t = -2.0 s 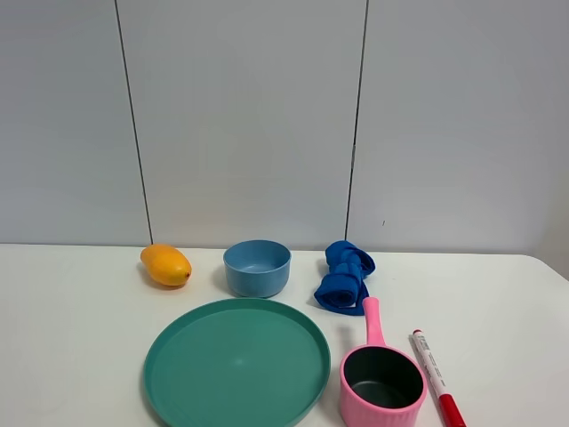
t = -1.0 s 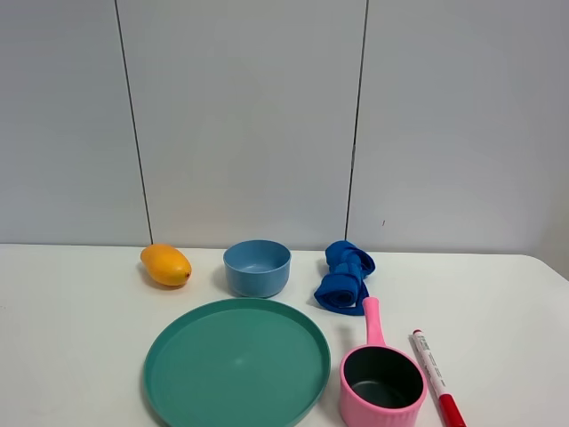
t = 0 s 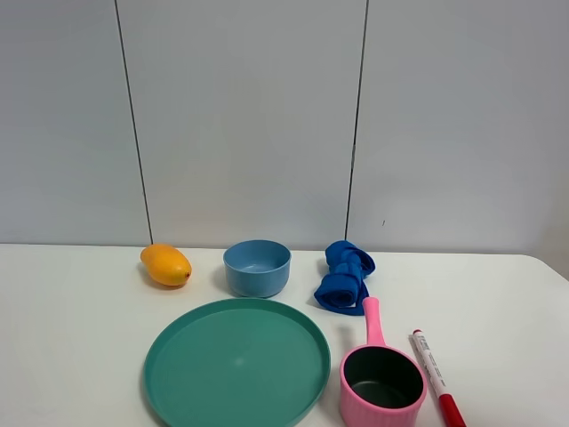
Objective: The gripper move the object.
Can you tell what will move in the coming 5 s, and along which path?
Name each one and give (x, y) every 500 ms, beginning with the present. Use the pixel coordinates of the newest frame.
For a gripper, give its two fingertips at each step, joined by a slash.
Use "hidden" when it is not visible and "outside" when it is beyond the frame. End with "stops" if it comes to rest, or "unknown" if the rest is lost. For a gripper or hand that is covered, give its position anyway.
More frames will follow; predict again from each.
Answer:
black gripper: outside outside outside (437, 247)/(535, 273) (359, 268)/(447, 291) (343, 296)/(431, 318) (337, 315)/(423, 336) (340, 324)/(412, 342) (347, 330)/(399, 343) (355, 336)/(391, 344) (366, 342)/(390, 346)

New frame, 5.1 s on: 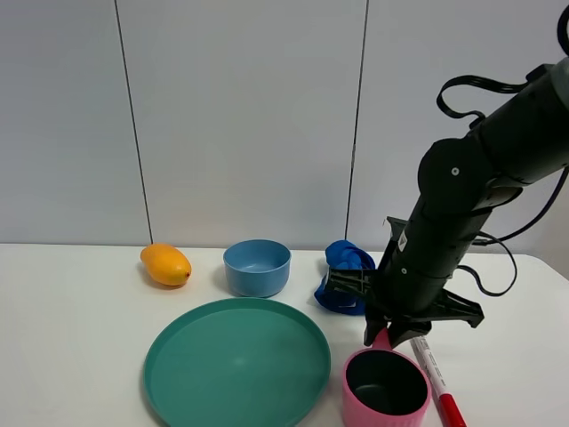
pink saucepan: (386, 382) (395, 332) (369, 240) (325, 204) (281, 198) (257, 215) (254, 231) (254, 242) (254, 253) stops
black gripper: (368, 343)/(390, 346) (377, 285)/(403, 287) (355, 197)/(379, 197) (311, 170)/(330, 171) (266, 171)/(282, 173) (242, 192)/(258, 194) (236, 210)/(256, 205) (232, 224)/(260, 210) (228, 238)/(265, 214) (248, 208)/(301, 185) (292, 208)/(357, 185)

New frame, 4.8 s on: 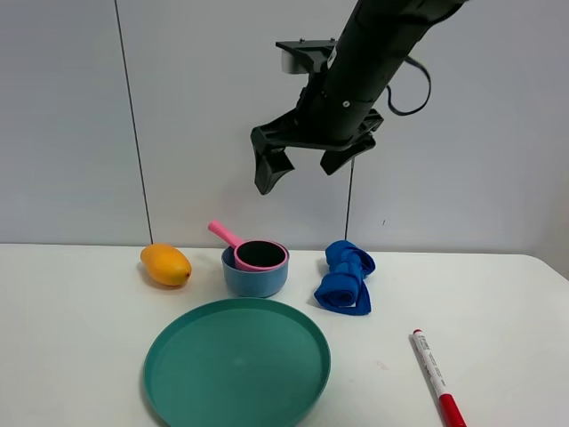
black gripper: (263, 192)/(327, 173) (325, 222)/(392, 195) (414, 185)/(488, 167) (479, 158)/(557, 146) outside outside outside outside outside outside outside

